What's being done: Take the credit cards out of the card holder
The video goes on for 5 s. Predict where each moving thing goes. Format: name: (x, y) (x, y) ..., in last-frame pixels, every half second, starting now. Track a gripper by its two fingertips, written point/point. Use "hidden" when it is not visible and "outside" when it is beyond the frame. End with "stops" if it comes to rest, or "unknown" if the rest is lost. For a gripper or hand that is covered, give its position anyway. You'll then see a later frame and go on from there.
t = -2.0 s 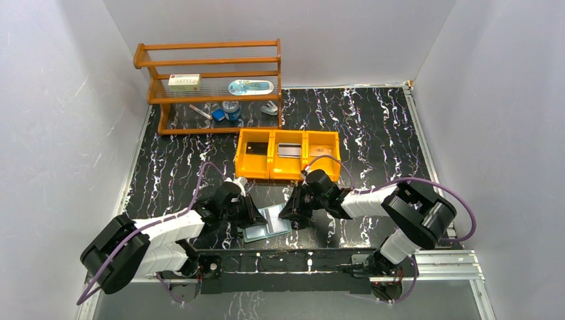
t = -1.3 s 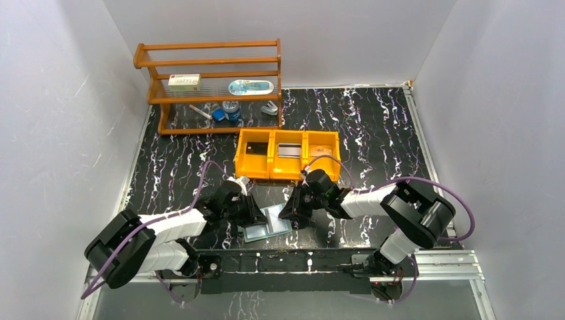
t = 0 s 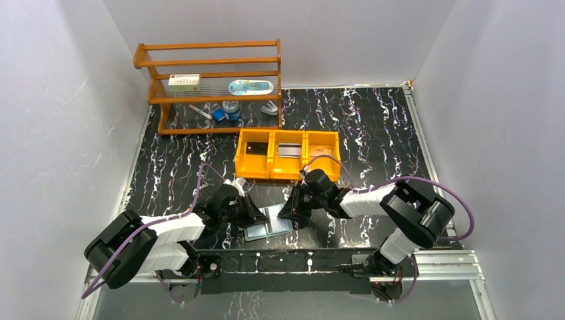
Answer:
silver credit card with black stripe: (273, 220) (272, 220) (271, 219) (270, 219) (270, 218) (270, 218) (269, 217) (269, 216) (267, 215) (257, 205) (253, 195)
left gripper: (267, 220)/(264, 223) (267, 220)/(264, 222) (267, 219)/(263, 222) (267, 219)/(263, 221) (267, 218)/(264, 220) (265, 216)/(262, 219) (264, 216)/(261, 218) (266, 216)/(263, 219) (267, 216)/(264, 218) (258, 207)/(256, 209) (254, 196)/(252, 199)
right gripper: (277, 217)/(285, 219) (276, 217)/(284, 219) (275, 217)/(283, 219) (273, 217)/(282, 219) (273, 217)/(282, 219) (276, 217)/(284, 219) (274, 215)/(282, 217) (272, 216)/(281, 217) (272, 216)/(281, 218) (272, 212)/(281, 214) (275, 197)/(286, 201)

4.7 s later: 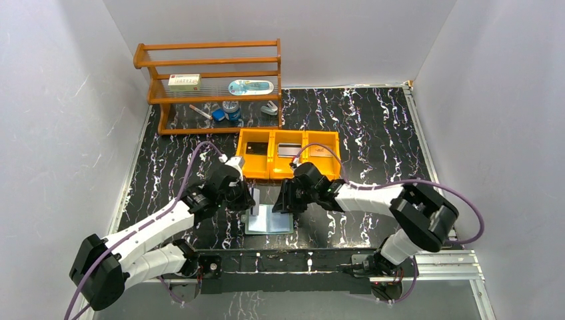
silver credit card with black stripe: (253, 202) (261, 195) (274, 194) (276, 194) (277, 194) (278, 193) (279, 192) (286, 172) (288, 154) hidden hidden
left gripper: (255, 203)/(252, 206) (261, 196)/(259, 199) (273, 195)/(271, 198) (275, 195)/(273, 198) (276, 195)/(274, 197) (276, 193)/(274, 196) (275, 190)/(271, 195) (254, 187)/(250, 196) (237, 187)/(234, 197) stops
right gripper: (272, 210)/(282, 212) (280, 194)/(291, 200) (286, 190)/(295, 197) (281, 192)/(286, 196) (280, 193)/(282, 196) (281, 193)/(283, 196) (282, 193)/(285, 195) (286, 173)/(289, 176) (285, 154)/(289, 157) (271, 151)/(275, 155) (271, 151)/(274, 155)

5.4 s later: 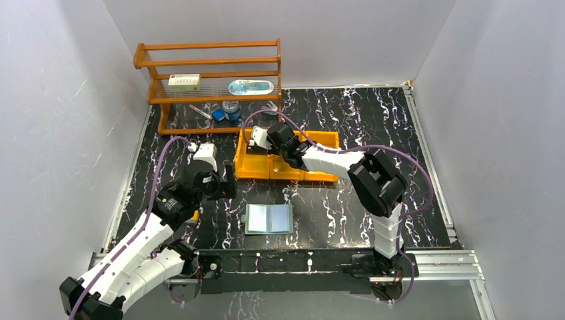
left gripper: (237, 187)/(234, 198) (237, 187)/(234, 198) (237, 188)/(234, 199) (238, 190)/(235, 200) (242, 192)/(237, 201) (256, 205)/(246, 210) (259, 211)/(247, 213) (258, 213)/(247, 215) (256, 216)/(247, 217) stops
right gripper: (270, 151)/(274, 155) (268, 154)/(271, 157) (267, 156)/(272, 160) (276, 161)/(281, 168) (282, 170)/(290, 179) (271, 215)/(281, 217) (274, 213)/(282, 217) (275, 214)/(283, 218) (278, 216)/(285, 219) (274, 216)/(281, 219) (265, 217)/(271, 219)

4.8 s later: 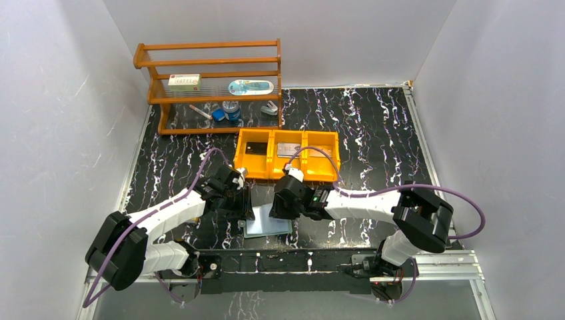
right gripper: (269, 215)/(275, 217) (255, 221)/(263, 222) (246, 222)/(257, 222) (248, 211)/(262, 215) (271, 211)/(281, 213) (274, 217)/(282, 218) (271, 215)/(278, 217) (267, 213)/(273, 215) (264, 213)/(271, 215) stops

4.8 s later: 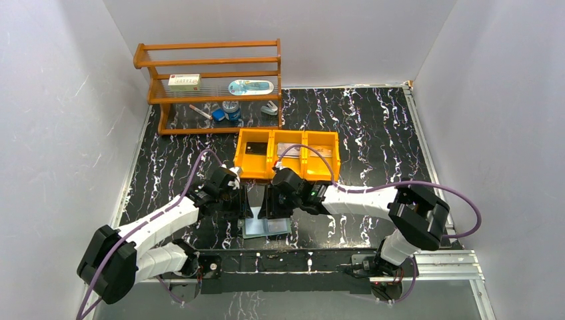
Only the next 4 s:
green card holder: (266, 221) (266, 221) (266, 221) (265, 221) (265, 221) (265, 221) (265, 222) (261, 223) (255, 225)
left gripper: (253, 217)/(245, 217) (253, 217)/(245, 217) (253, 217)/(245, 217) (253, 217)/(245, 217) (253, 217)/(245, 218) (251, 217)/(244, 218) (250, 217)/(243, 219) (245, 216)/(238, 219) (236, 213)/(230, 217)
right gripper: (258, 217)/(267, 218) (268, 214)/(277, 215) (269, 215)/(278, 216) (266, 216)/(275, 217) (269, 216)/(276, 217) (268, 217)/(274, 218) (257, 217)/(265, 218) (245, 219)/(256, 220) (235, 222)/(248, 223)

